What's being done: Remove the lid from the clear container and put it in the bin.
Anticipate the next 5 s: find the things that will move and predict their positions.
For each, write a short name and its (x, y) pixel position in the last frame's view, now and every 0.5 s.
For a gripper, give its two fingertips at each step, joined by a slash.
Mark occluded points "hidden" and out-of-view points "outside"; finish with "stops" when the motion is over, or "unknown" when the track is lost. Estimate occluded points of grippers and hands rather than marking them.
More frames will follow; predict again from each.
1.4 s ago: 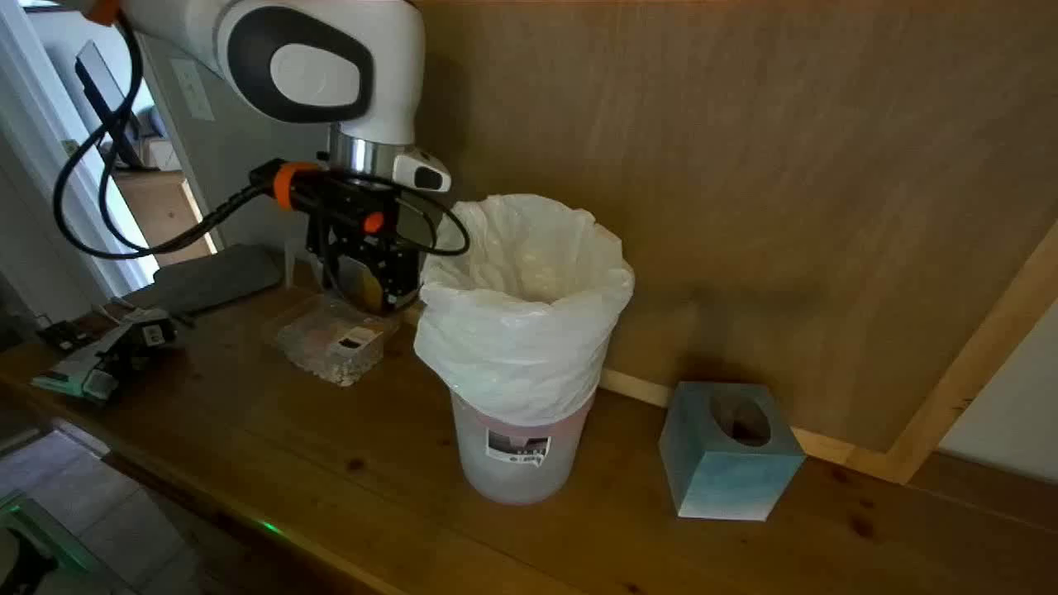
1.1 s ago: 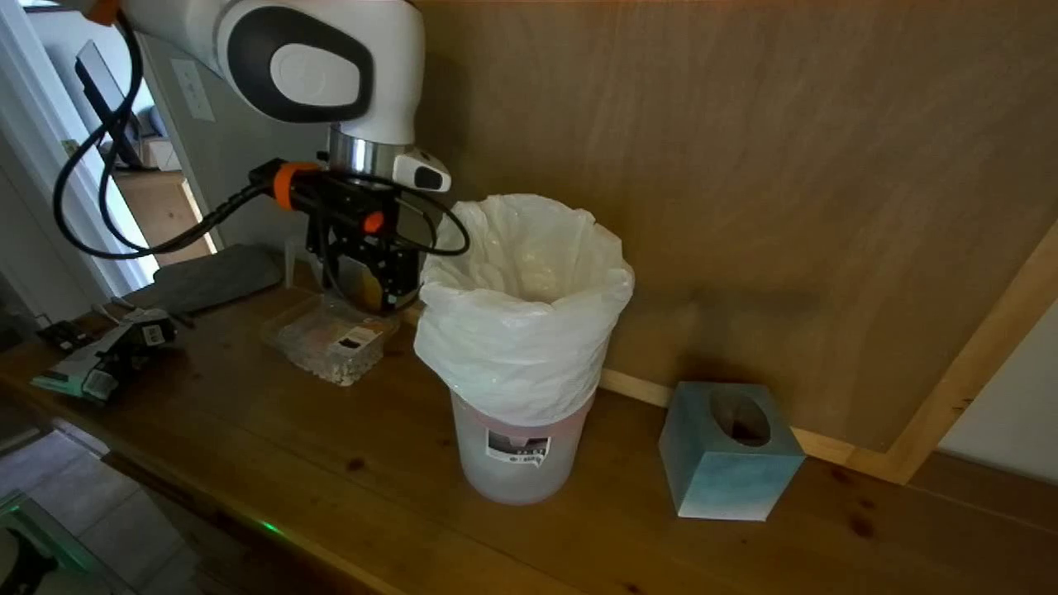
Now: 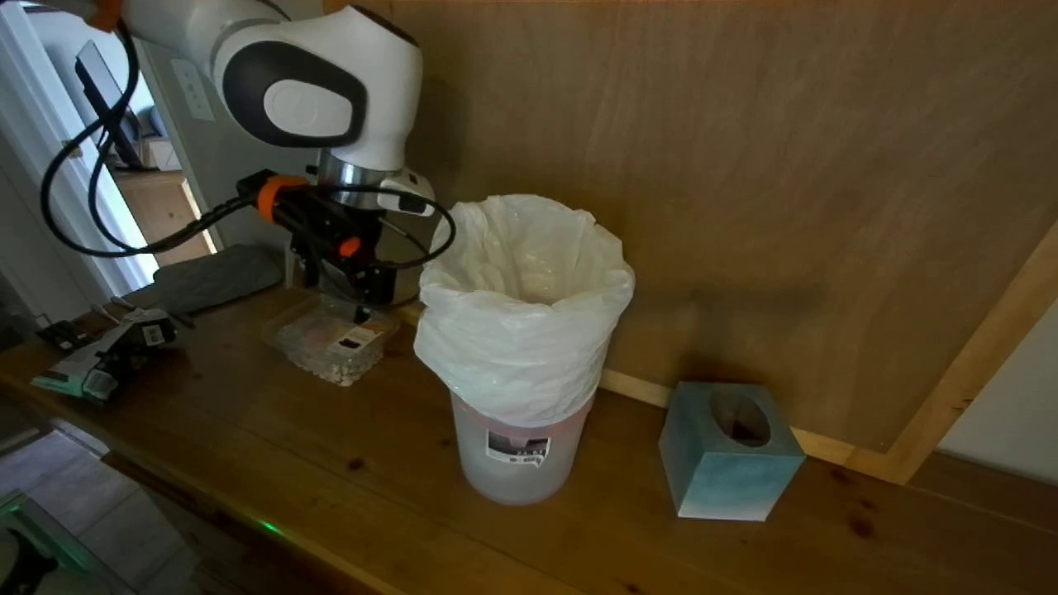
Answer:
gripper: (359, 322)/(313, 290) (354, 313)/(316, 278) (331, 313)/(310, 275) (346, 355)/(324, 314) (361, 371)/(332, 331) (360, 372)/(329, 336) (358, 379)/(331, 350) (359, 364)/(349, 352) (359, 350)/(355, 346) (351, 331)/(347, 327) (329, 308)/(324, 304)

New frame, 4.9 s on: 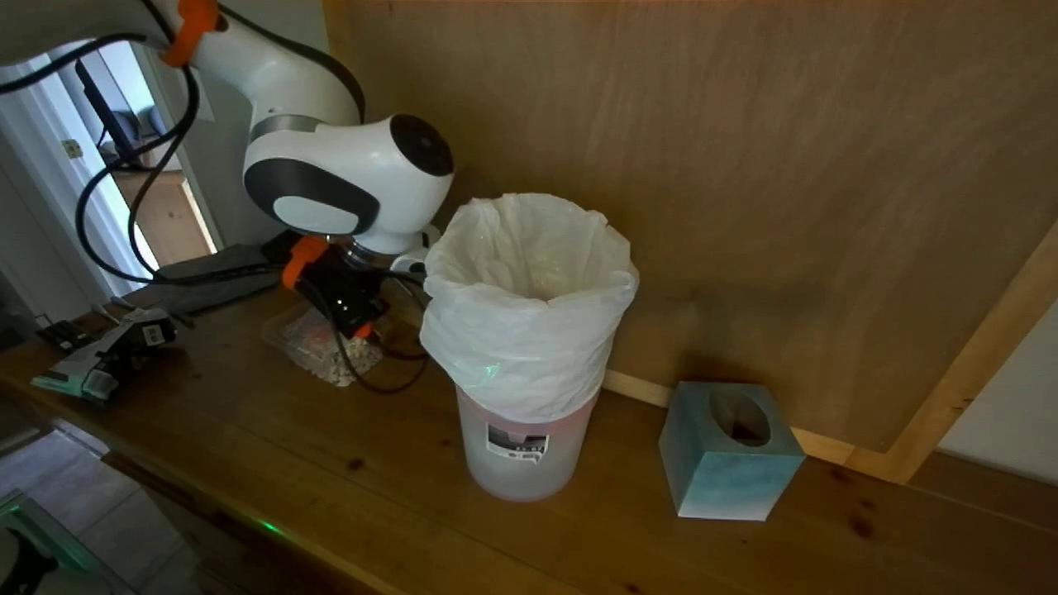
clear plastic lid with label: (326, 317) (325, 282) (333, 233) (356, 182) (371, 167) (414, 136) (477, 90) (515, 80) (510, 95) hidden hidden
gripper: (336, 314)/(332, 309) (313, 281)/(308, 277) (324, 209)/(319, 205) (359, 139)/(354, 135) (367, 133)/(362, 130) (417, 108)/(412, 107) (462, 36)/(457, 37) (497, 12)/(492, 16) (491, 29)/(486, 34) (491, 30)/(473, 45) (493, 4)/(451, 43)

